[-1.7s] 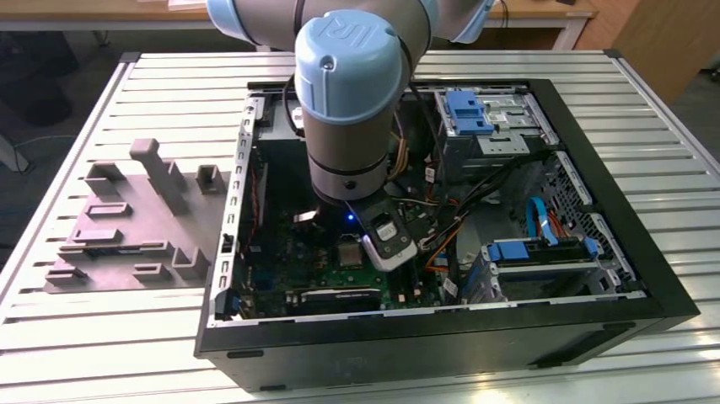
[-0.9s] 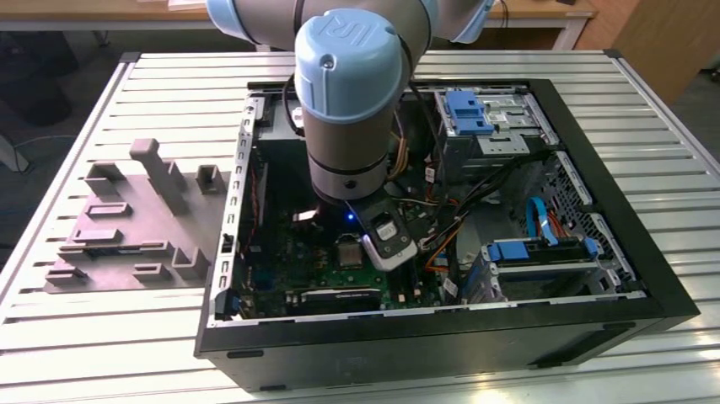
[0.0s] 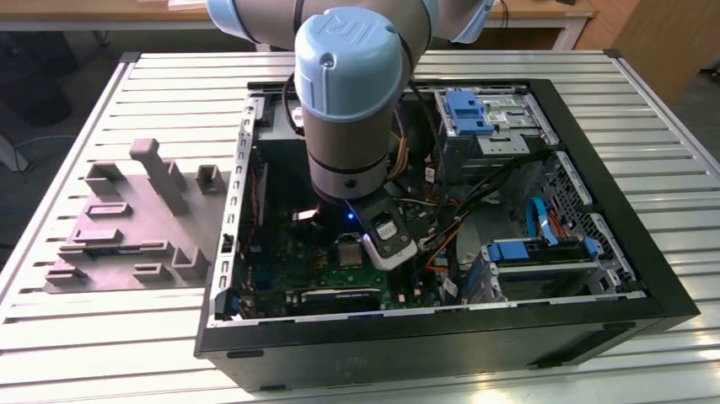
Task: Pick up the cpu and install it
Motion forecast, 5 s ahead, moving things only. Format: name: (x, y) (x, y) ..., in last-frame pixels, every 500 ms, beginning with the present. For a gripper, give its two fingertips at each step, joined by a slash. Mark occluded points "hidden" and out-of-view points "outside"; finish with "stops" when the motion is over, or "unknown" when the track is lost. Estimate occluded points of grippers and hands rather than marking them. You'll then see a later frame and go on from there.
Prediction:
gripper: (372, 256)/(339, 259) (368, 257)/(344, 259) (368, 256)/(344, 258) (365, 257)/(346, 258) (365, 257)/(346, 258) (365, 256)/(346, 257) (365, 255)/(346, 257) (365, 255)/(346, 256) (365, 253)/(346, 255) (361, 251)/(349, 252) (355, 250)/(355, 250)

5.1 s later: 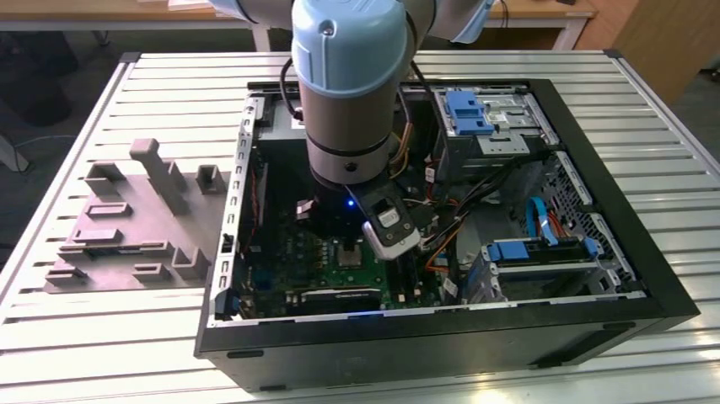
gripper: (355, 250)/(355, 250) (355, 250)/(355, 250) (355, 250)/(355, 250) (355, 250)/(355, 250) (355, 246)/(355, 246) (355, 238)/(355, 238) stops

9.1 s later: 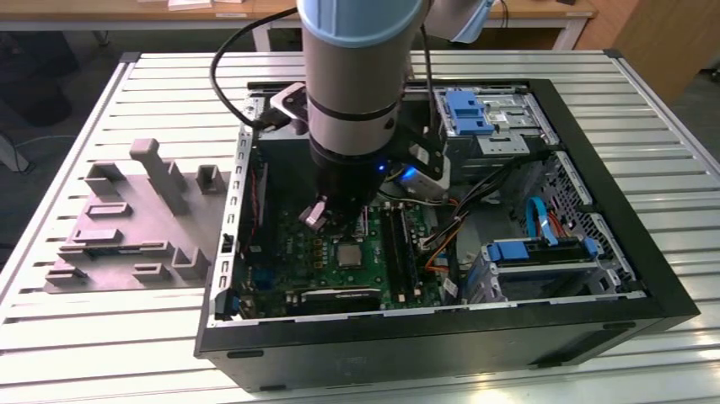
gripper: (352, 236)/(351, 236) (363, 234)/(363, 234) (369, 232)/(368, 233) (368, 233)/(368, 234) (369, 232)/(369, 232) (369, 230)/(369, 230) (370, 230)/(370, 230) (370, 230)/(370, 230) (370, 227)/(370, 228) (374, 220)/(374, 220) (376, 221)/(375, 221)

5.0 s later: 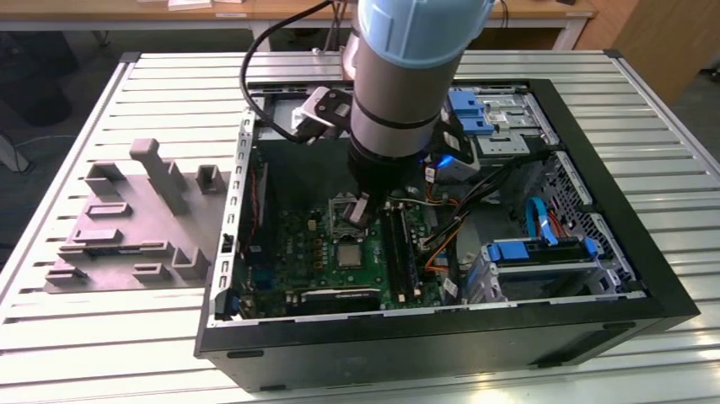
gripper: (376, 221)/(375, 221) (380, 217)/(379, 217) (380, 211)/(380, 211) (381, 208)/(381, 208) (381, 208)/(381, 208) (382, 209)/(381, 209) (381, 207)/(381, 207) (381, 204)/(381, 204) stops

